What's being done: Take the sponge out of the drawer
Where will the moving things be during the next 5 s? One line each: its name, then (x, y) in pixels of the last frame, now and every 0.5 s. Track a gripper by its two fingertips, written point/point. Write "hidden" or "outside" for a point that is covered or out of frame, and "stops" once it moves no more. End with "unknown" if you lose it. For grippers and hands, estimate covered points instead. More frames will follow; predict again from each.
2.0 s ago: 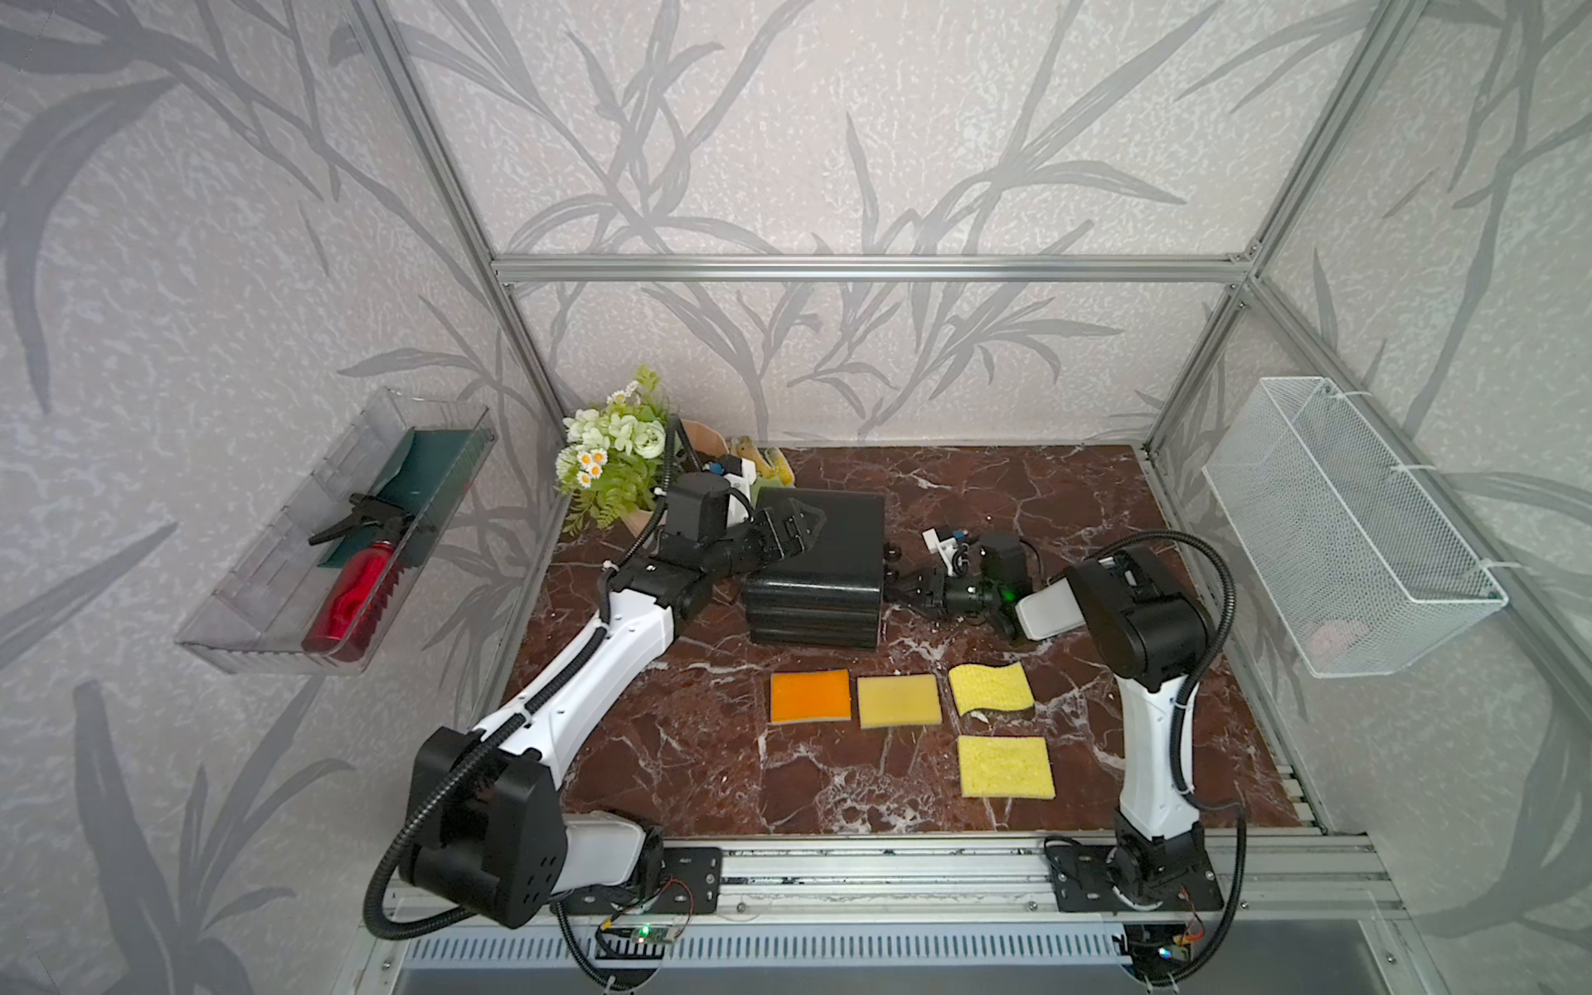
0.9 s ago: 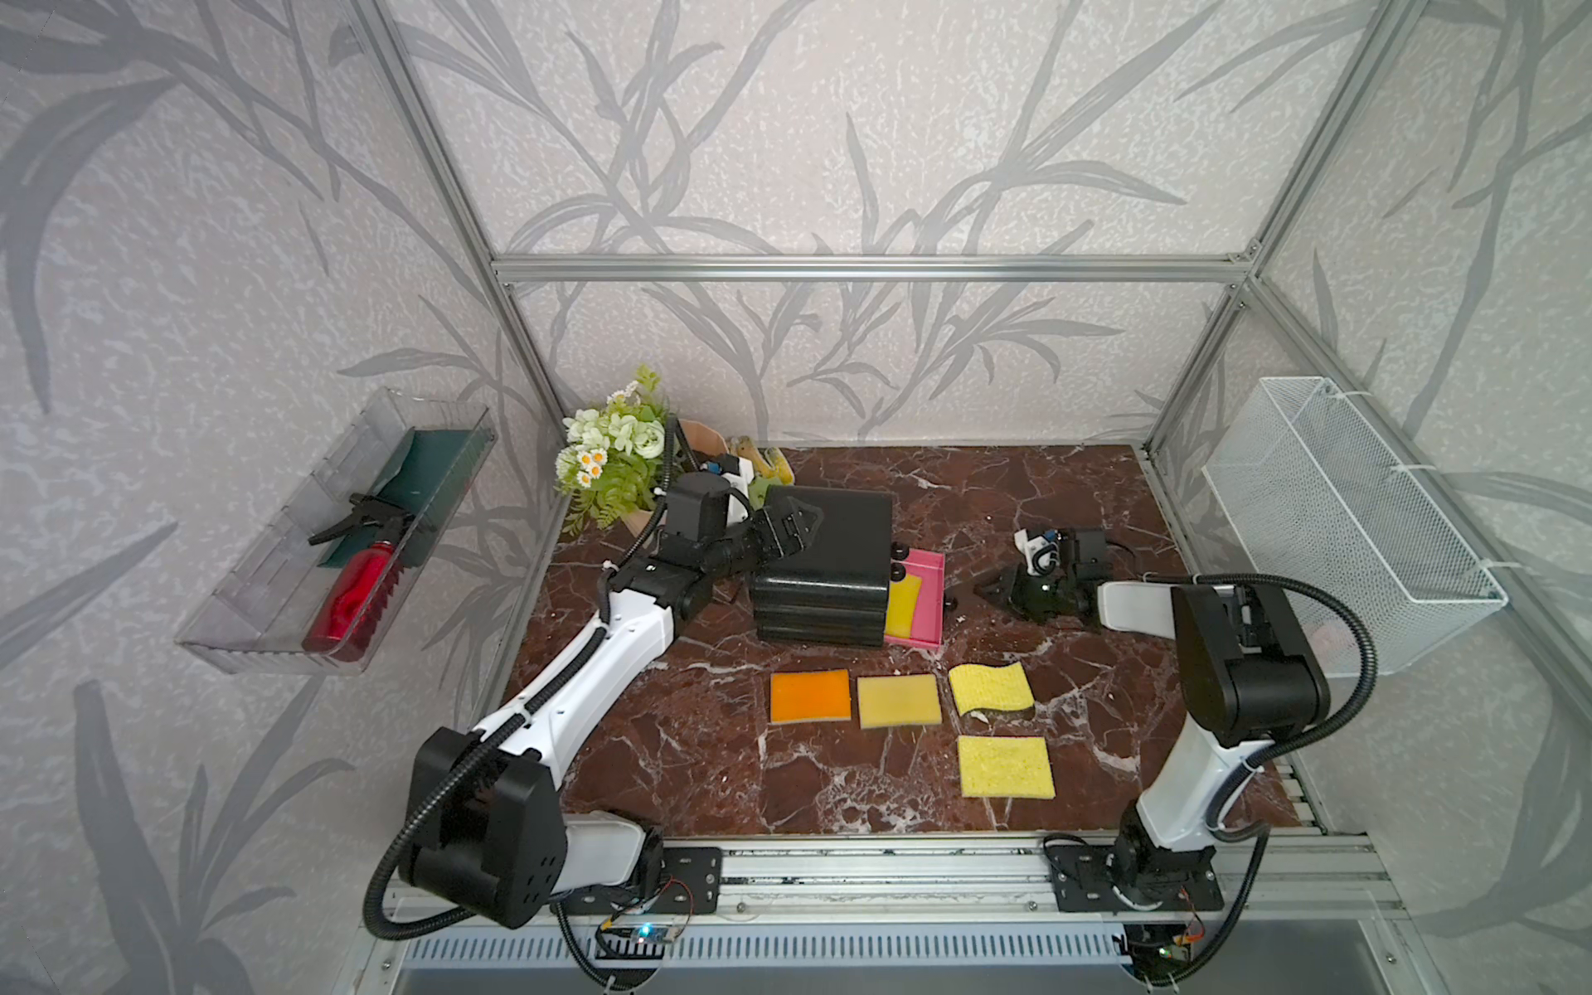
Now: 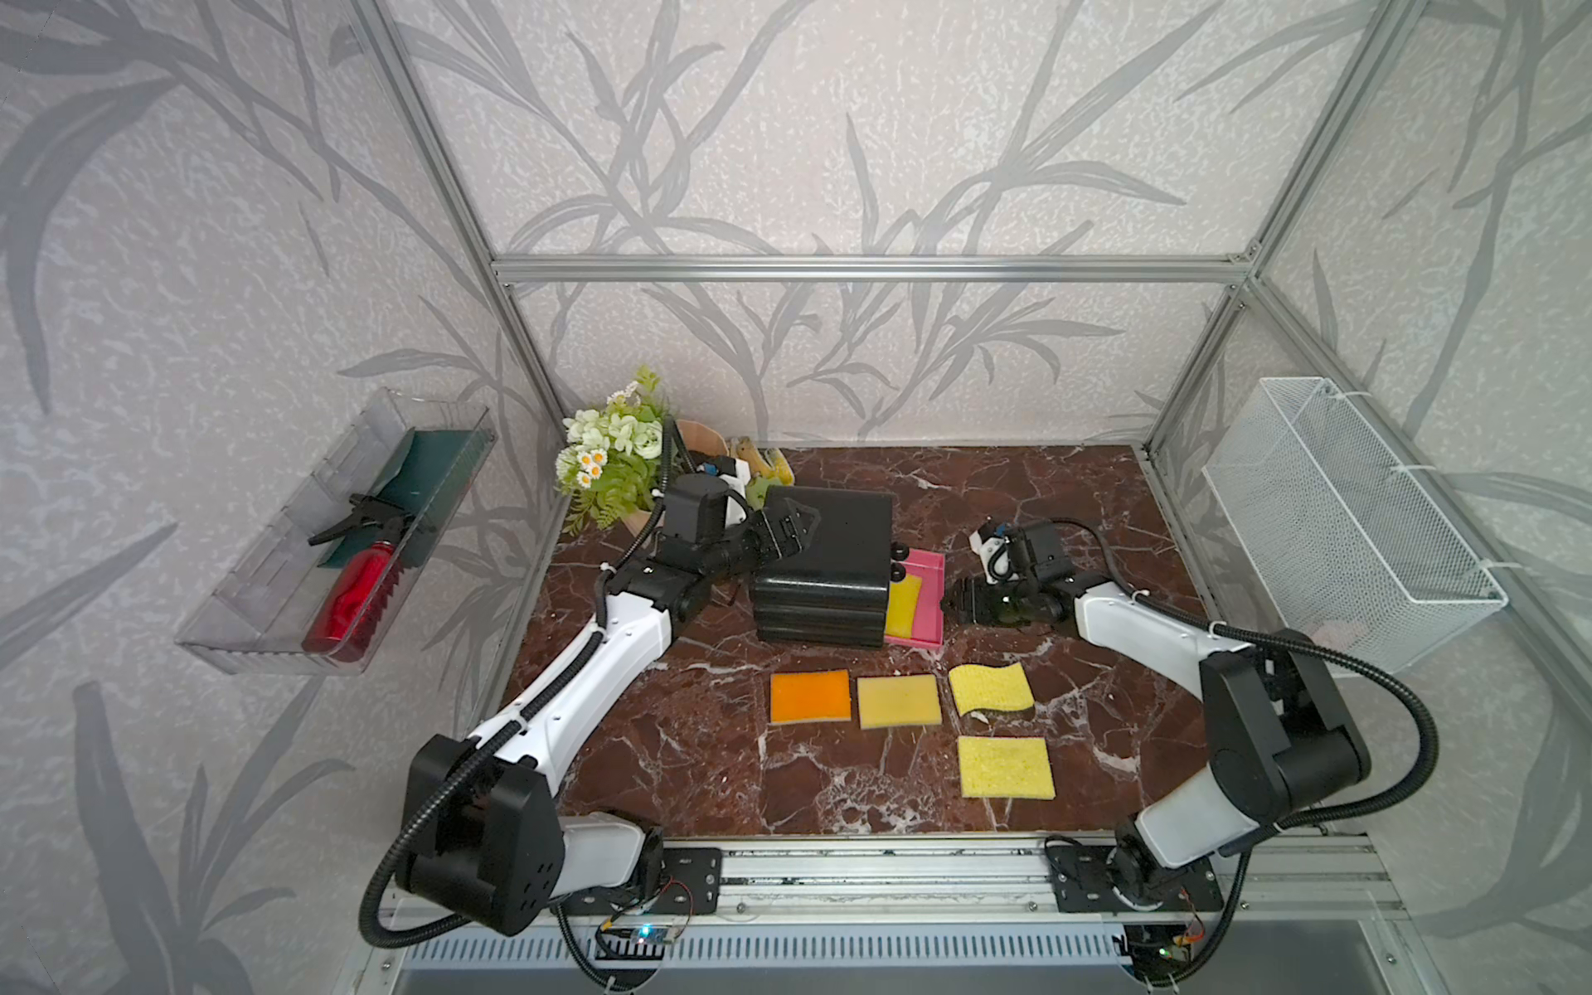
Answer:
black drawer cabinet: (823, 567) (823, 567) (845, 569) (857, 570) (864, 568) stops
pink drawer: (895, 597) (906, 593) (924, 590) (932, 590) (939, 588) stops
bright yellow sponge: (893, 604) (901, 602) (921, 598) (929, 597) (935, 596) (940, 595) (940, 595) (940, 595) (940, 595) (958, 566) (987, 519)
right gripper: (948, 587)/(948, 609) (948, 599)/(950, 618) (968, 596)/(970, 615) (969, 593)/(971, 612) (979, 587)/(982, 611) (991, 582)/(993, 610) (963, 586)/(966, 612) (950, 590)/(952, 613) (948, 591)/(951, 609) (969, 568)/(972, 581) (1005, 528)/(1008, 538)

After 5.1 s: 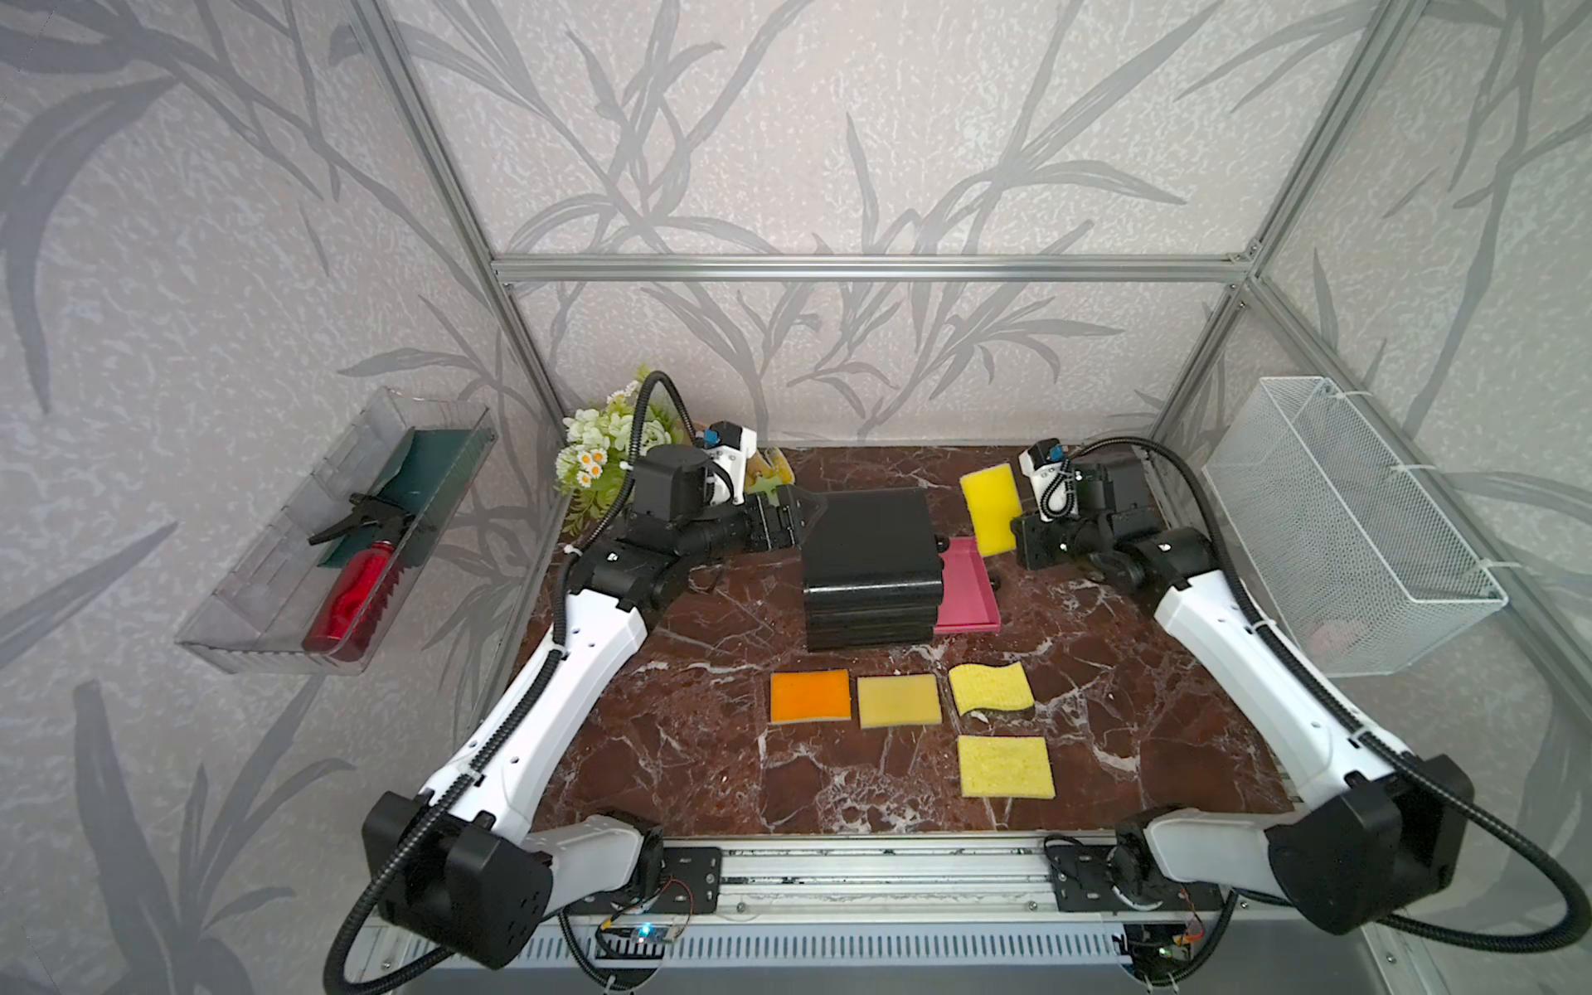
bright yellow sponge: (992, 510) (913, 572) (909, 572) (903, 575) (893, 573) (904, 632) (922, 718) (903, 754) stops
left gripper: (801, 505)/(799, 542) (895, 540)/(891, 562) (887, 546)/(884, 564) (877, 551)/(875, 563) (862, 554)/(859, 564) (872, 622)/(870, 632) (894, 713)/(891, 723) (876, 749)/(873, 759) (878, 759)/(876, 769) (881, 754)/(878, 781) (898, 736)/(895, 774)
right gripper: (1012, 520)/(1015, 530) (935, 570)/(933, 577) (931, 570)/(929, 577) (927, 570)/(926, 579) (950, 553)/(953, 578) (970, 555)/(986, 593) (985, 603)/(1004, 643) stops

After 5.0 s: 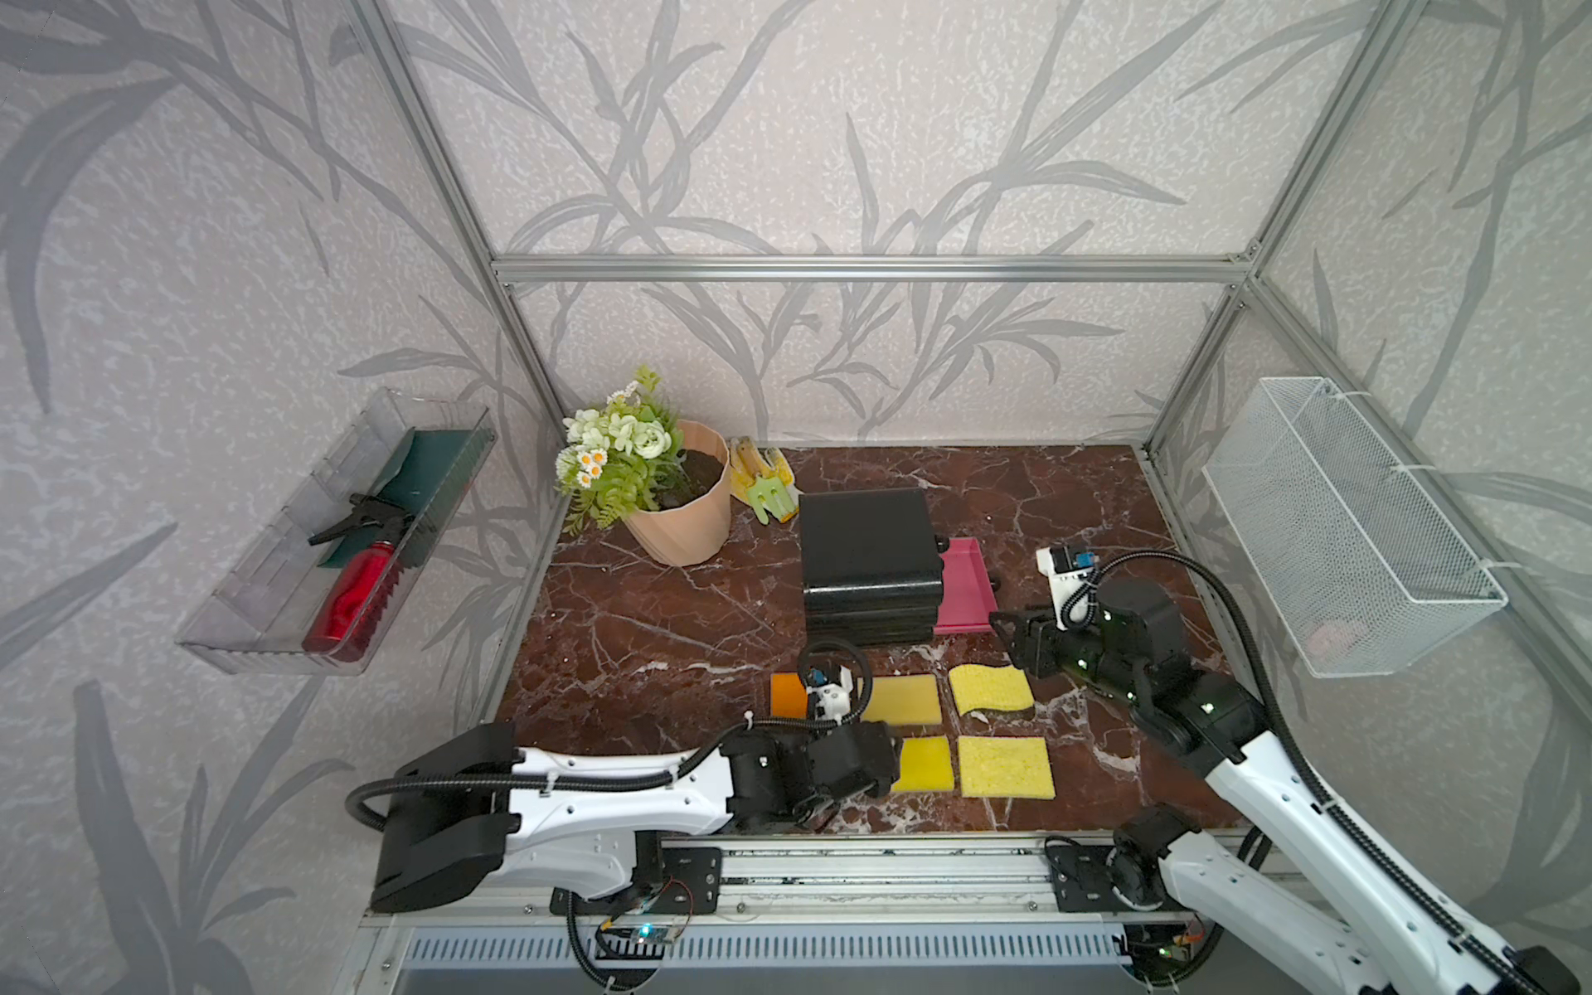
beige sponge: hidden hidden hidden hidden hidden hidden hidden (990, 530) (973, 539) (945, 554) (917, 569)
left gripper: (898, 736)/(895, 774) (868, 609)/(863, 657) (831, 535)/(823, 577) (838, 532)/(828, 572) (836, 532)/(826, 572) (835, 529)/(826, 572) (834, 526)/(824, 569) (832, 524)/(822, 566) (842, 527)/(833, 566) (861, 534)/(854, 567) (880, 542)/(875, 569)
right gripper: (990, 614)/(1007, 654) (983, 595)/(992, 629) (978, 590)/(985, 617) (1004, 585)/(1007, 608) (989, 568)/(993, 593) (948, 567)/(952, 591) (971, 555)/(975, 574) (995, 542)/(998, 557) (989, 544)/(991, 555) (964, 555)/(965, 564) (938, 565)/(938, 573)

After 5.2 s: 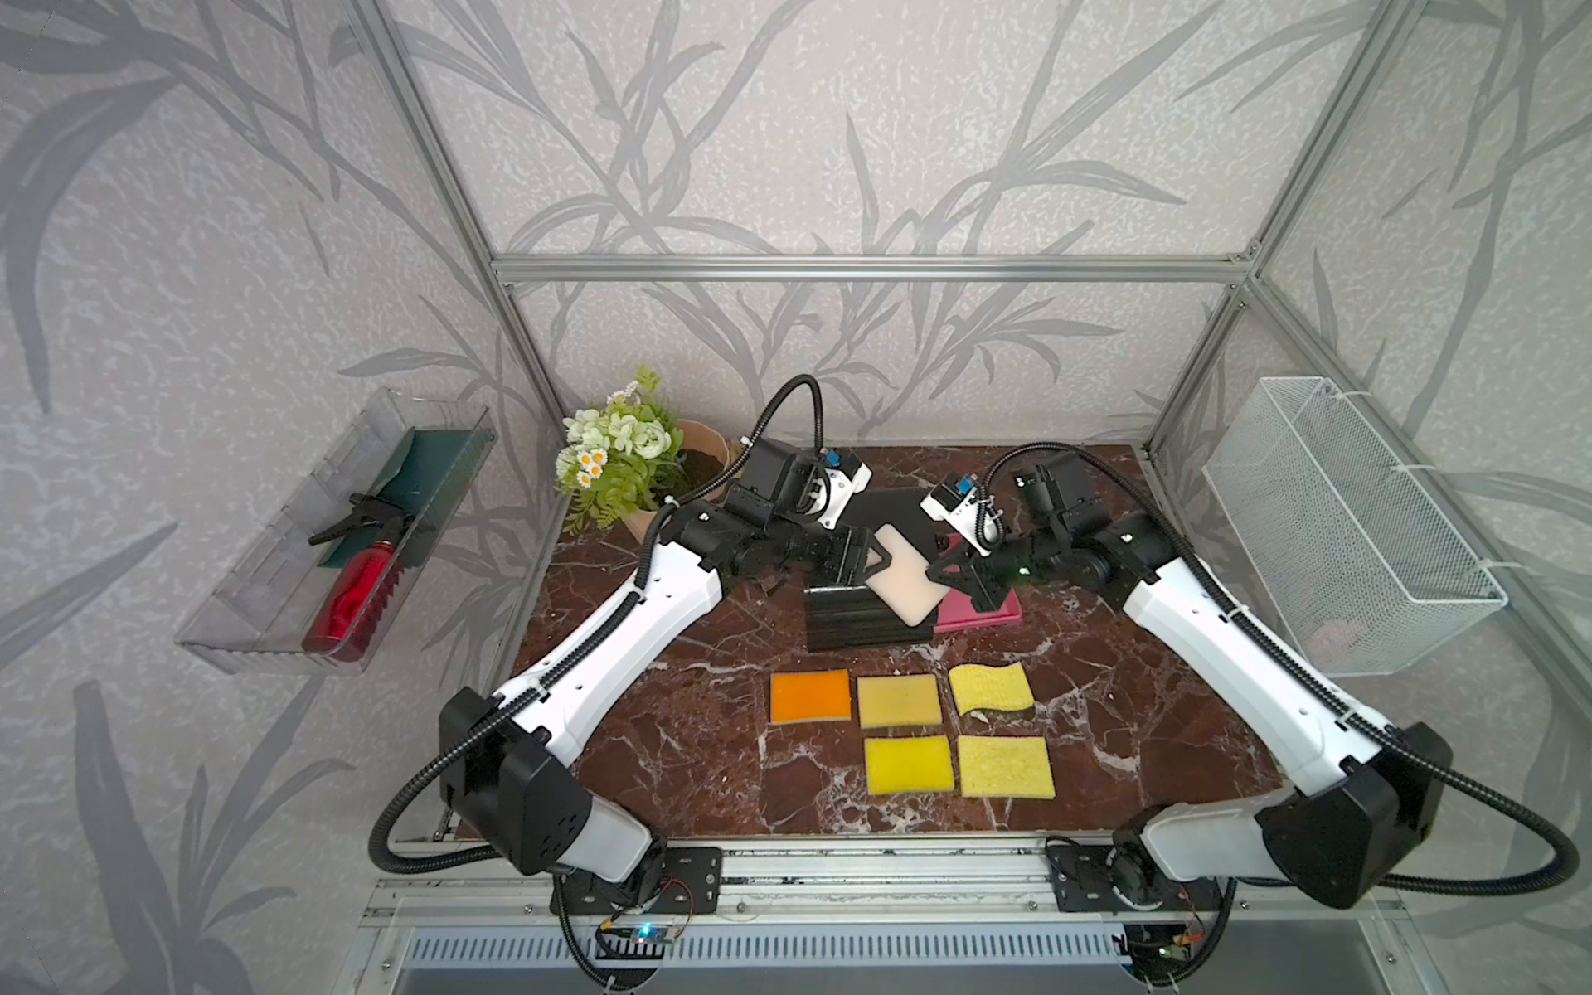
beige sponge: (905, 575) (903, 575) (900, 570) (886, 562) (861, 613) (836, 664) (820, 700) (818, 718) (818, 738) (816, 754) (813, 759)
left gripper: (888, 545)/(883, 570) (881, 552)/(878, 562) (876, 550)/(873, 560) (861, 547)/(858, 557) (835, 602)/(832, 612) (809, 657)/(806, 667) (793, 697)/(791, 707) (793, 715)/(791, 725) (793, 735)/(791, 745) (793, 751)/(791, 761) (793, 756)/(791, 766)
right gripper: (928, 570)/(928, 577) (925, 567)/(925, 577) (920, 557)/(935, 577) (948, 542)/(968, 575) (962, 562)/(981, 597) (977, 582)/(995, 620) (984, 593)/(1000, 633) stops

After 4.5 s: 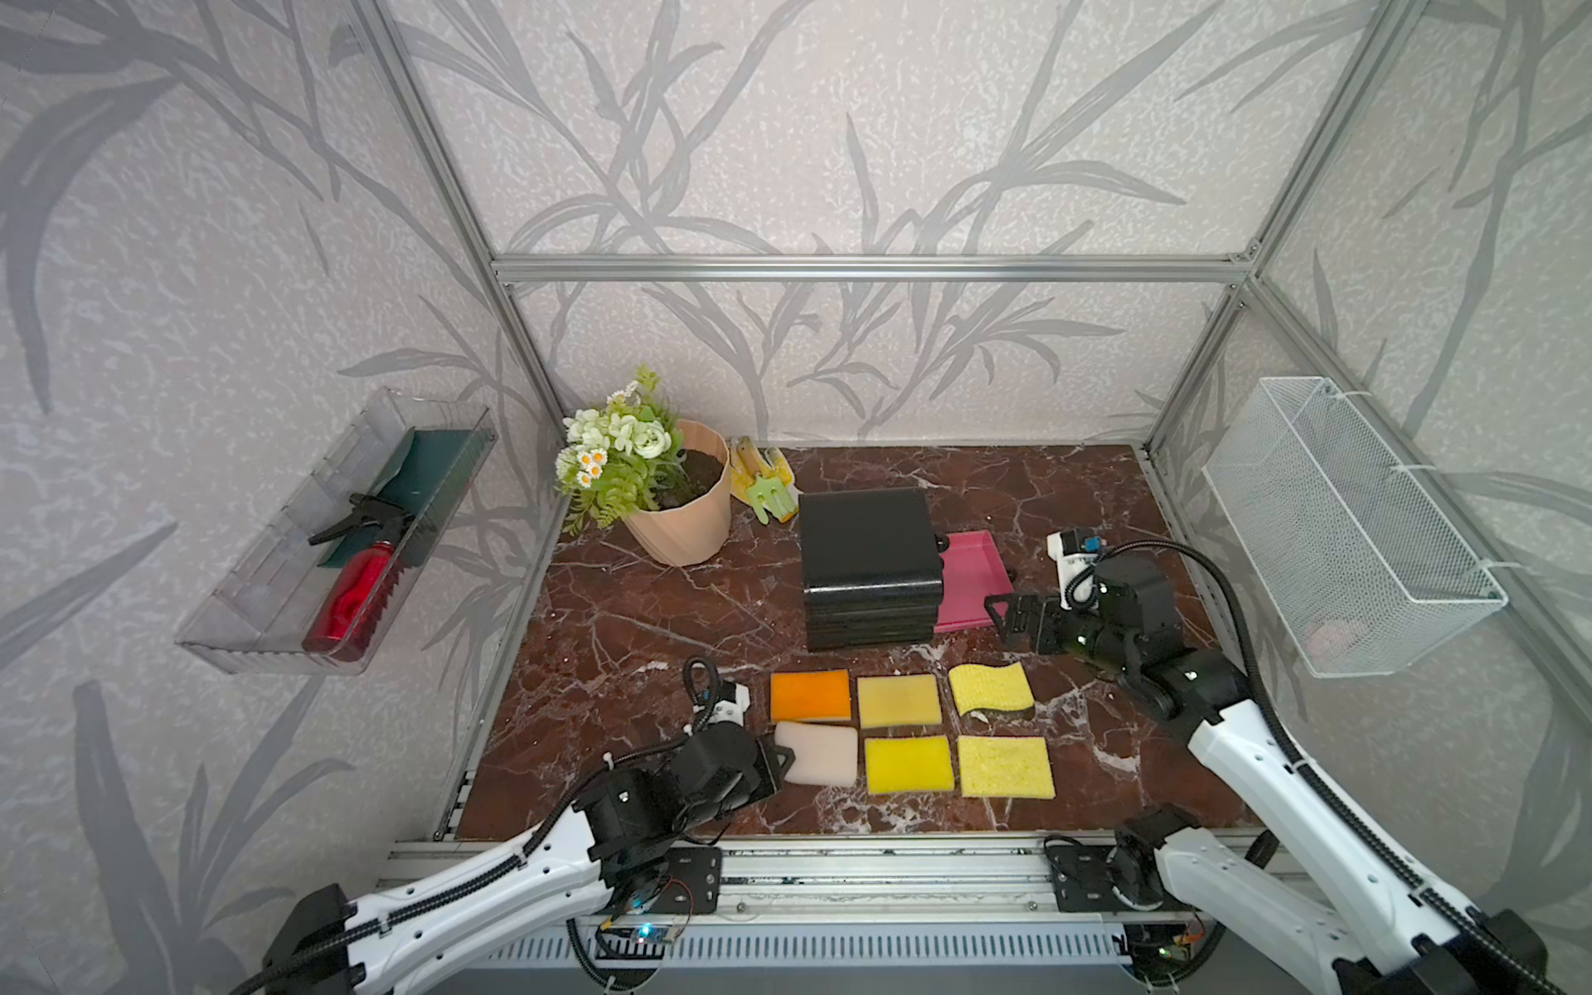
left gripper: (793, 751)/(791, 761) (793, 756)/(791, 766) (793, 759)/(791, 770) (794, 758)/(790, 781) (798, 742)/(790, 782) (808, 660)/(799, 710) (817, 566)/(810, 612) (827, 533)/(818, 573) (836, 530)/(823, 567) (834, 535)/(823, 570) (834, 544)/(826, 576)
right gripper: (985, 597)/(1000, 637) (985, 599)/(1000, 639) (984, 599)/(999, 639) (982, 600)/(997, 639) (979, 603)/(993, 639) (982, 592)/(993, 625) (1002, 572)/(1009, 602) (1020, 565)/(1023, 592) (1038, 562)/(1040, 589) (1048, 565)/(1051, 593) (1027, 577)/(1029, 604)

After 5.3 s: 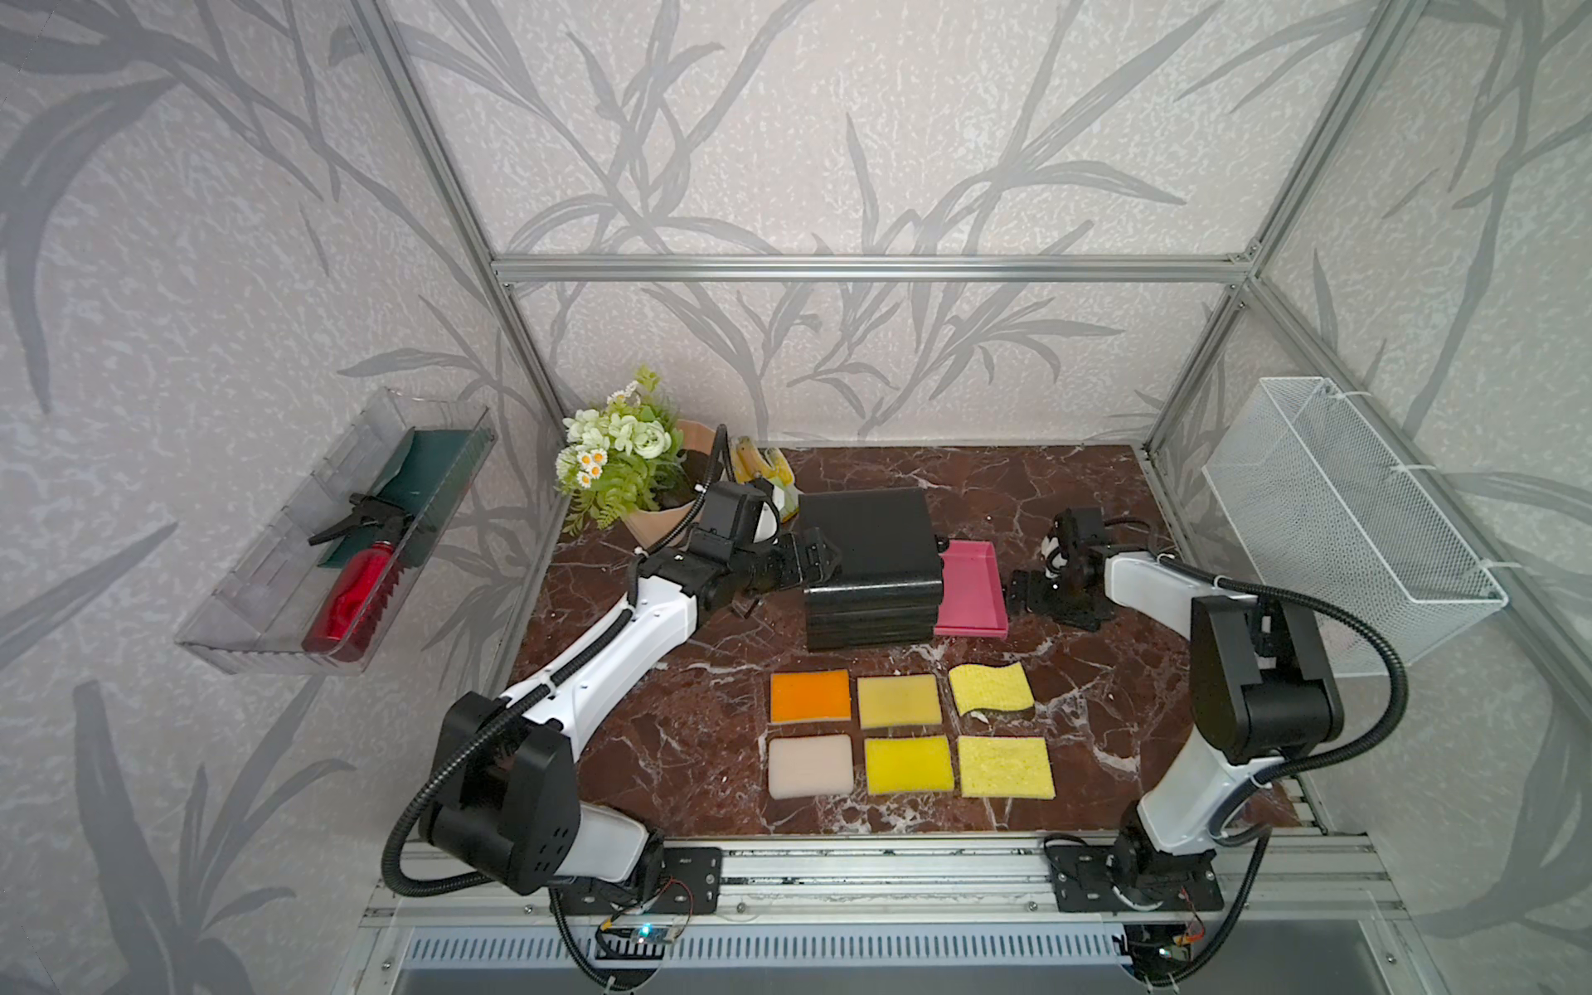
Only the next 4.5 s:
pink drawer: (950, 587) (921, 587) (900, 592) hidden hidden hidden hidden hidden hidden hidden
left gripper: (841, 547)/(831, 580) (841, 547)/(831, 579) (846, 547)/(836, 576) (848, 543)/(838, 571) (848, 536)/(838, 566) (821, 547)/(814, 580) (768, 574)/(767, 613) (724, 599)/(726, 631) (678, 599)/(689, 627) (681, 602)/(691, 630)
right gripper: (1005, 582)/(1007, 609) (973, 577)/(976, 607) (951, 577)/(954, 607) (940, 578)/(942, 608) (938, 584)/(941, 613) (962, 577)/(964, 610) (1013, 562)/(1013, 601) (1059, 579)/(1056, 621) (1055, 586)/(1053, 626) (1035, 608)/(1035, 641)

